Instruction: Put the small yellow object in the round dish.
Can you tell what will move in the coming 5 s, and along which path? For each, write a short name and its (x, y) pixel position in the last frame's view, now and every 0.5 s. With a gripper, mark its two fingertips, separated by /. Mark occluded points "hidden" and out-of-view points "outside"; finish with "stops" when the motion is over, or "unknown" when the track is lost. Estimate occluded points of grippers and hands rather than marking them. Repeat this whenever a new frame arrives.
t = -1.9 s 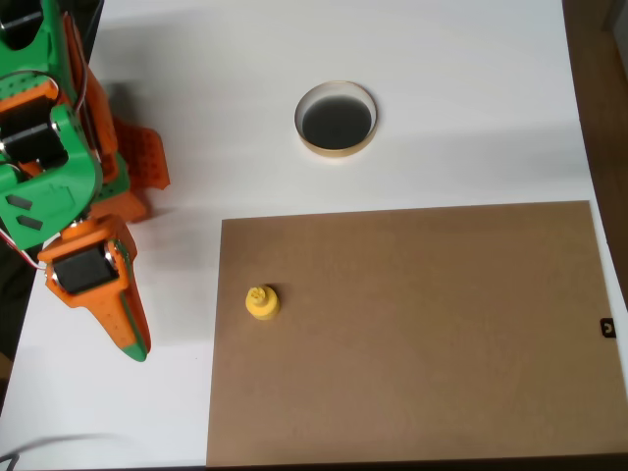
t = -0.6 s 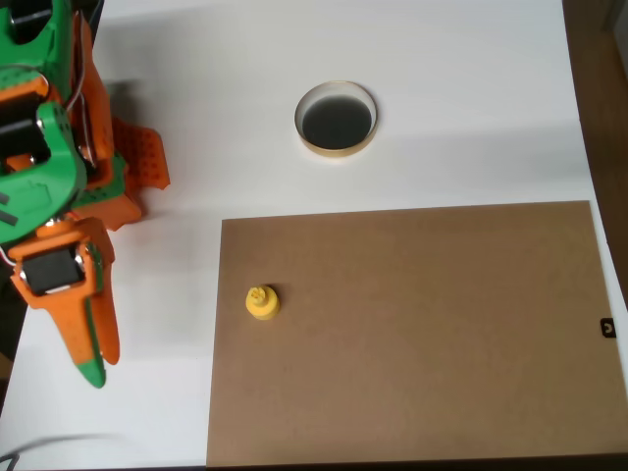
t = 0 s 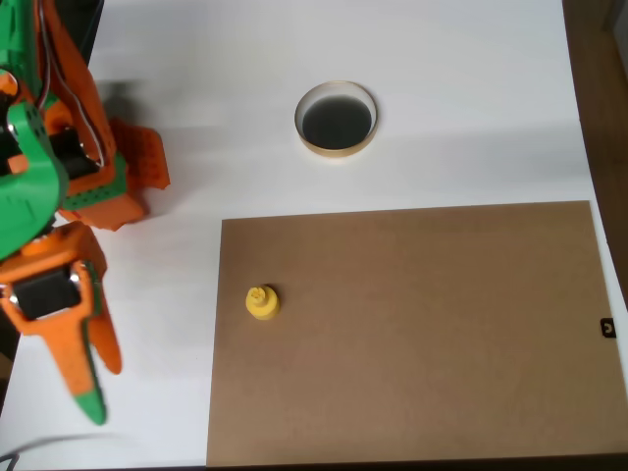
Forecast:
small yellow peg: (262, 302) (262, 302) (262, 302) (262, 302) (262, 302) (262, 302) (263, 303) (267, 305) (281, 292) (306, 219) (328, 147)
gripper: (118, 375)/(106, 420) (194, 322)/(221, 359) (217, 297)/(260, 331) (233, 280)/(280, 309) (238, 281)/(282, 308) (241, 288)/(277, 310) (248, 296)/(273, 311) (255, 302)/(271, 311) (269, 295)/(287, 303) (292, 226)/(312, 226) (316, 152)/(335, 147)

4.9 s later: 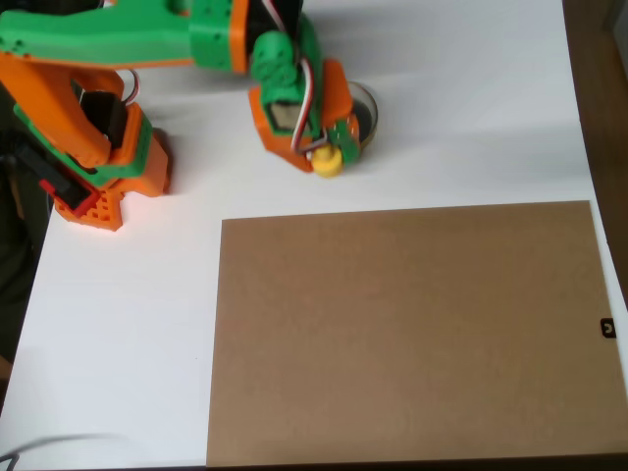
small yellow peg: (327, 160) (335, 93) (330, 101) (325, 107) (329, 126) stops
gripper: (312, 165)/(331, 160) (321, 98)/(339, 91) (315, 115)/(332, 108) (313, 115)/(332, 108) (305, 120)/(340, 107) (319, 132)/(363, 112) (261, 262)/(318, 256) (191, 353)/(237, 374) (97, 417)/(105, 467) (61, 416)/(40, 456) (68, 390)/(52, 408)

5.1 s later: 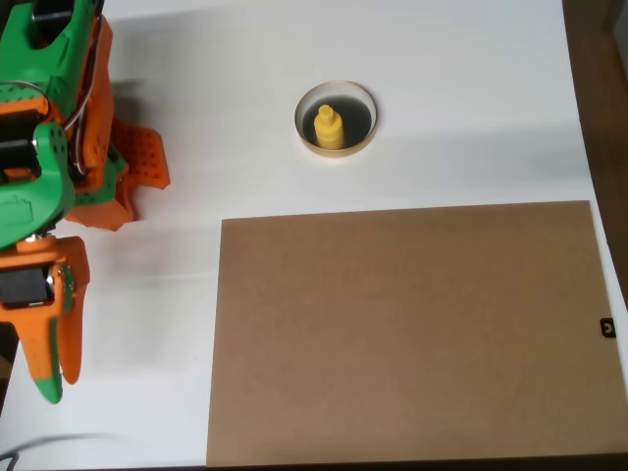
gripper: (70, 388)/(59, 400) (82, 380)/(81, 382) (66, 386)/(66, 386) stops

